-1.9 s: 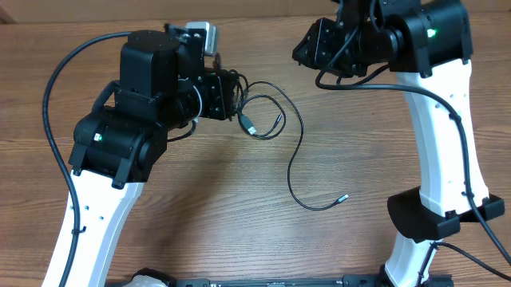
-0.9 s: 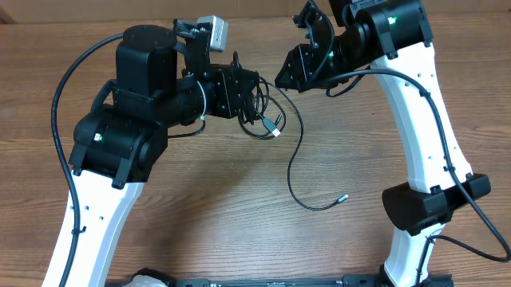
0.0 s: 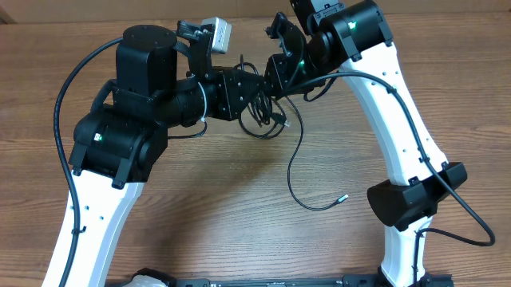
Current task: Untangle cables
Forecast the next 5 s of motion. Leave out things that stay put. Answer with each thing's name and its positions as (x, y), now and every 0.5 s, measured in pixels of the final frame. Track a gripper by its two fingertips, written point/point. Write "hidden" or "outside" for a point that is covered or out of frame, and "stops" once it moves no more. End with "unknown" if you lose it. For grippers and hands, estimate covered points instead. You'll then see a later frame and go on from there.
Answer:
tangled black cable bundle: (259, 98) (255, 126) (223, 174) (210, 167) (200, 166) (197, 165) (192, 164) stops
robot's left gripper: (262, 80)/(262, 80) (256, 86)/(256, 86) (207, 83)/(207, 83) (187, 82)/(192, 80) (178, 103)/(198, 94) (166, 108)/(209, 97) (157, 92)/(203, 81) (165, 112)/(210, 101) (167, 120)/(212, 109) stops
robot's right gripper: (267, 97)/(276, 95) (296, 88)/(296, 88) (307, 84)/(310, 84) (298, 87)/(308, 86) (294, 90)/(309, 90) (286, 97)/(322, 96) (278, 115)/(316, 114) (265, 116)/(301, 118) (266, 128)/(285, 129) (263, 125)/(276, 127) (266, 121)/(280, 126)

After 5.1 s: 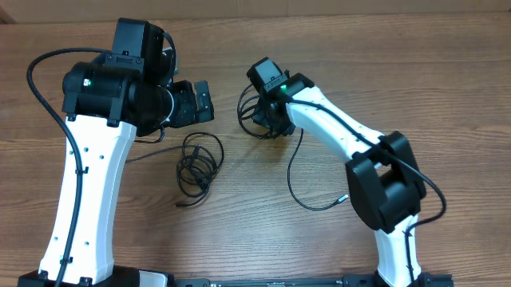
black cable with silver plug: (283, 134) (283, 138) (283, 141) (289, 147) (291, 150) (291, 150) (291, 150) (291, 150) (291, 150) (283, 143) (289, 129)
robot's left gripper: (168, 120)/(212, 109) (168, 120)/(212, 109) (168, 120)/(212, 109) (168, 120)/(212, 108) (168, 120)/(212, 108) (168, 120)/(212, 108) (166, 117)/(210, 105) (135, 124)/(175, 101) stops
robot's right gripper: (265, 124)/(279, 129) (260, 133)/(274, 138) (265, 140)/(278, 144) (269, 146)/(286, 150) (256, 136)/(279, 138) (245, 161)/(266, 151) (259, 170)/(277, 157) (261, 163)/(276, 152) (264, 166)/(275, 157) (264, 152)/(264, 152) (272, 73)/(272, 73)

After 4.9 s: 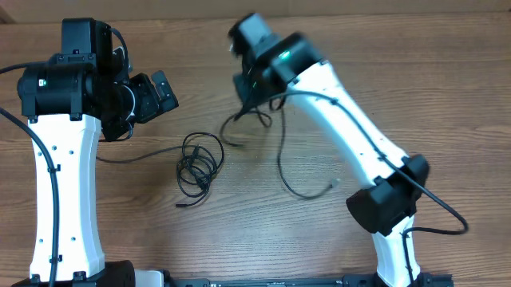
black cable with silver plug: (275, 136) (347, 104) (370, 98) (370, 98) (370, 98) (370, 98) (371, 98) (371, 99) (375, 89) (374, 94) (374, 94)
robot's right gripper: (258, 93)/(258, 93) (372, 40)/(372, 40) (369, 44)/(377, 47) (340, 74)/(368, 83) (322, 123)/(343, 128) (305, 146)/(324, 148) (314, 151)/(321, 152) (317, 149)/(317, 149) (368, 69)/(368, 69) (356, 70)/(373, 80) (342, 75)/(375, 85)

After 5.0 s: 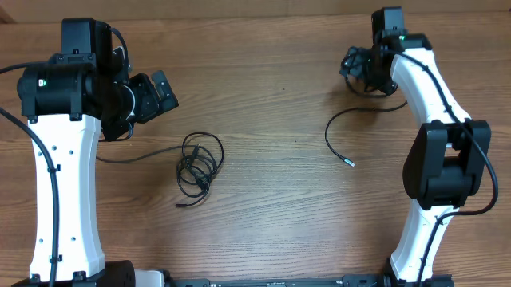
black cable with silver plug: (374, 94) (374, 94) (374, 94) (374, 94) (374, 94) (374, 94) (387, 83) (411, 61) (419, 53) stops
robot's right gripper: (343, 75)/(375, 85) (342, 70)/(369, 74) (337, 62)/(364, 68) (337, 47)/(369, 52) (336, 74)/(354, 77) (336, 81)/(351, 83) (348, 85)/(348, 85) (425, 9)/(425, 9) (440, 28)/(468, 54) (388, 85)/(415, 104) (353, 102)/(377, 110)

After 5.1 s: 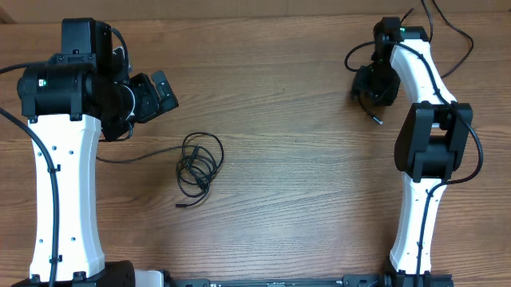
black cable with silver plug: (420, 53) (421, 54) (422, 36) stops
robot's right gripper: (355, 101)/(375, 106) (362, 105)/(363, 105) (368, 37)/(368, 37) (369, 9)/(400, 26) (369, 36)/(403, 53) (389, 47)/(425, 63) (396, 58)/(429, 78) (353, 58)/(388, 75) (298, 64)/(334, 73) (259, 80)/(296, 82) (258, 79)/(296, 79)

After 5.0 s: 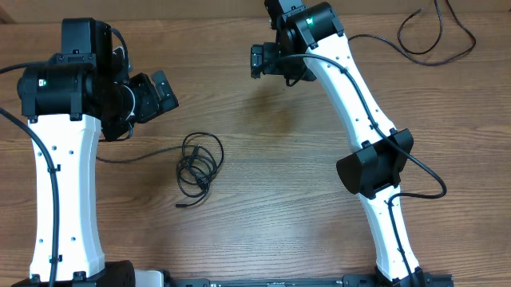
robot's left gripper: (135, 122)/(176, 100) (135, 122)/(176, 100) (135, 122)/(176, 100) (136, 120)/(176, 98) (141, 134)/(181, 110) (98, 144)/(135, 112) (96, 158)/(134, 126) (104, 188)/(144, 158) (100, 224)/(139, 189) (109, 207)/(146, 175) (113, 207)/(150, 175)
robot's right gripper: (258, 79)/(296, 79) (243, 110)/(275, 105) (214, 135)/(244, 123) (206, 129)/(241, 119) (206, 126)/(242, 117) (206, 129)/(243, 122) (196, 148)/(232, 137) (201, 151)/(238, 141) (199, 153)/(236, 141) (201, 163)/(227, 152) (192, 196)/(213, 182)

